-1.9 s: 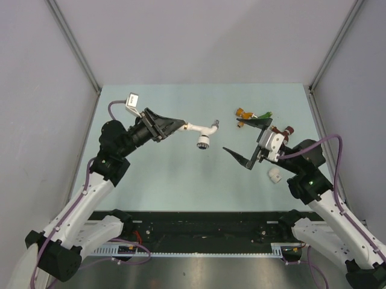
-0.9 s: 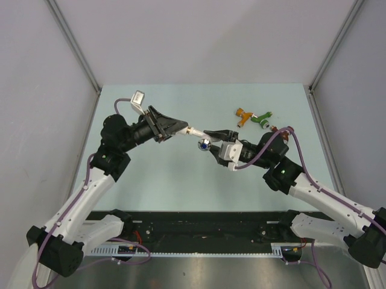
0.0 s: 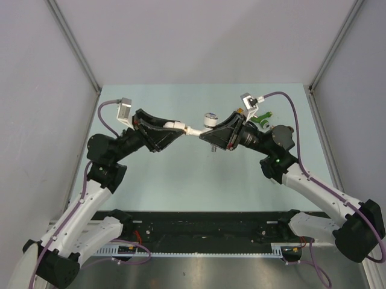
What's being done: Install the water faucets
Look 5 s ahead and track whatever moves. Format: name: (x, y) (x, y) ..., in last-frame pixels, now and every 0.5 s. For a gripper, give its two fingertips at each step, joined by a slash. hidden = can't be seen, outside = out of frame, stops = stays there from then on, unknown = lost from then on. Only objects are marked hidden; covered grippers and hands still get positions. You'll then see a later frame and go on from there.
white faucet: (206, 129) (199, 128) (203, 128) (204, 130) (205, 135) (202, 138) (199, 141) (196, 144) (195, 143) (195, 144) (194, 145)
robot's left gripper: (180, 123)/(182, 129) (173, 121)/(176, 125) (179, 123)/(181, 121) (183, 123)/(184, 121) (184, 122)/(186, 122) (181, 122)/(183, 126) (178, 123)/(180, 127) (175, 122)/(178, 122) (177, 122)/(180, 120) stops
robot's right gripper: (201, 134)/(201, 131) (215, 125)/(223, 114) (219, 148)/(233, 119) (199, 153)/(206, 125) (197, 140)/(199, 133) (199, 134)/(200, 130) (199, 130)/(199, 129) (217, 128)/(228, 111) (204, 156)/(212, 130) (196, 153)/(199, 136) (193, 145)/(195, 138)

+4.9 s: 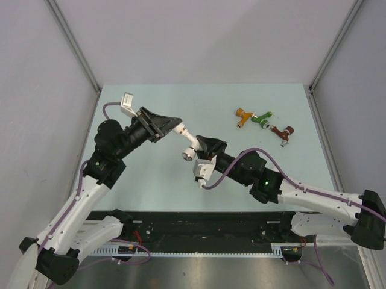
white faucet: (193, 146) (200, 140) (203, 127) (204, 126) (203, 129) (205, 130) (207, 131) (209, 134) (210, 137) (207, 141) (207, 140)
white elbow pipe fitting: (176, 126) (176, 125) (176, 134) (177, 135) (176, 132) (178, 133) (180, 133) (183, 133) (186, 134) (184, 135) (183, 132)
robot's left gripper: (178, 122)/(181, 119) (179, 119)/(179, 120) (178, 127)/(178, 130) (177, 126)/(178, 129) (178, 125)/(179, 124) (181, 128)/(181, 124) (184, 128)/(185, 124) (188, 129)/(189, 125) (191, 127)/(192, 127) (185, 127)/(187, 131) (184, 127)/(187, 135)
robot's right gripper: (193, 144)/(195, 137) (195, 145)/(197, 138) (201, 131)/(201, 128) (211, 127)/(212, 121) (217, 141)/(229, 117) (204, 157)/(210, 131) (201, 145)/(206, 124) (203, 136)/(204, 131) (206, 138)/(207, 132) (201, 140)/(200, 136) (202, 139)/(202, 135)

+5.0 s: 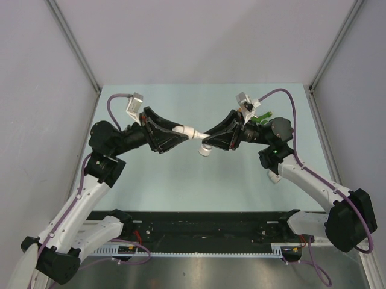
white faucet: (207, 140) (207, 140) (207, 140) (206, 138) (207, 136) (207, 138) (204, 141) (206, 146) (207, 138) (206, 125) (204, 128)
robot's left gripper: (184, 127)/(188, 135) (186, 128)/(189, 137) (187, 131)/(189, 135) (186, 129)/(188, 131) (185, 126)/(188, 126) (186, 127)/(189, 126) (187, 127)/(189, 126) (189, 125)/(191, 125) (186, 125)/(186, 127) (182, 130)/(182, 134) (181, 129)/(182, 130)
robot's right gripper: (202, 139)/(202, 135) (202, 140)/(202, 136) (202, 139)/(201, 136) (212, 132)/(214, 120) (214, 149)/(222, 125) (213, 147)/(217, 128) (206, 141)/(208, 131) (206, 146)/(208, 138) (207, 146)/(206, 139) (208, 126)/(207, 125) (216, 123)/(217, 119)

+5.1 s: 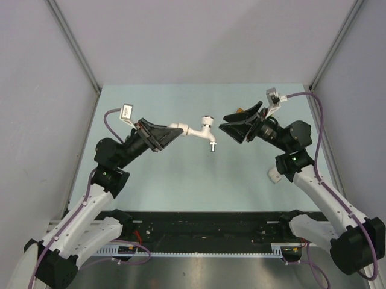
white faucet: (204, 131) (206, 132) (208, 132) (209, 135) (209, 138) (210, 140) (210, 140) (207, 135) (209, 135) (210, 135) (211, 138)
white elbow pipe fitting: (179, 129) (181, 129) (184, 128) (186, 128) (187, 130) (184, 135) (184, 136) (183, 128) (185, 127) (186, 126) (188, 128)
robot's left gripper: (180, 127)/(182, 128) (183, 128)/(185, 125) (185, 128)/(185, 125) (188, 129)/(189, 126) (190, 127)/(190, 126) (186, 133)/(187, 137) (185, 134)/(186, 138) (184, 126)/(185, 129) (187, 126)/(189, 124) (188, 127)/(189, 125) (189, 128)/(190, 126)
robot's right gripper: (220, 125)/(224, 117) (212, 150)/(221, 126) (202, 156)/(209, 131) (199, 141)/(203, 132) (204, 137)/(206, 131) (204, 136)/(203, 133) (206, 132)/(205, 131) (224, 128)/(228, 115) (213, 153)/(221, 128) (205, 156)/(211, 132) (201, 149)/(206, 130)

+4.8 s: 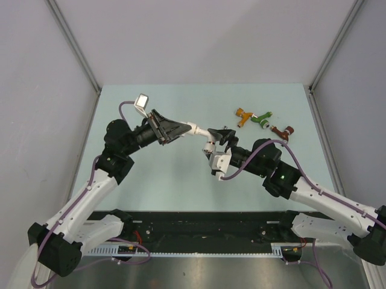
white faucet: (211, 137) (211, 140) (211, 134) (209, 129) (210, 127) (210, 129) (210, 132) (212, 133) (227, 126) (228, 140) (207, 150)
white elbow pipe fitting: (188, 128) (188, 126) (185, 131) (183, 131) (184, 129) (184, 131) (183, 133) (188, 137) (230, 151) (231, 162) (208, 169)
robot's left gripper: (189, 129)/(191, 126) (190, 126)/(191, 126) (188, 130)/(189, 133) (186, 132)/(187, 135) (188, 130)/(189, 130) (188, 129)/(189, 129) (189, 129)/(190, 129) (184, 132)/(186, 140) (161, 115)/(174, 130) (133, 117)/(153, 121) (124, 125)/(146, 126)
robot's right gripper: (202, 149)/(207, 131) (201, 150)/(207, 131) (207, 141)/(209, 129) (213, 132)/(214, 125) (221, 133)/(231, 115) (206, 141)/(210, 124) (207, 136)/(207, 130) (206, 142)/(205, 137) (220, 129)/(221, 127) (232, 136)/(235, 136) (203, 151)/(206, 151)

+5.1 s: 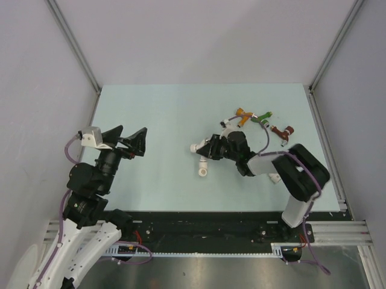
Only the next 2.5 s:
white faucet: (201, 151) (192, 151) stops
robot's left gripper: (124, 125)/(145, 127) (122, 128)/(143, 128) (116, 118)/(139, 116) (81, 119)/(105, 112) (56, 126)/(78, 118) (50, 121)/(74, 110)
robot's right gripper: (197, 151)/(200, 151) (190, 143)/(202, 143) (246, 113)/(266, 114) (309, 117)/(340, 124) (320, 122)/(353, 129) (320, 125)/(352, 132)

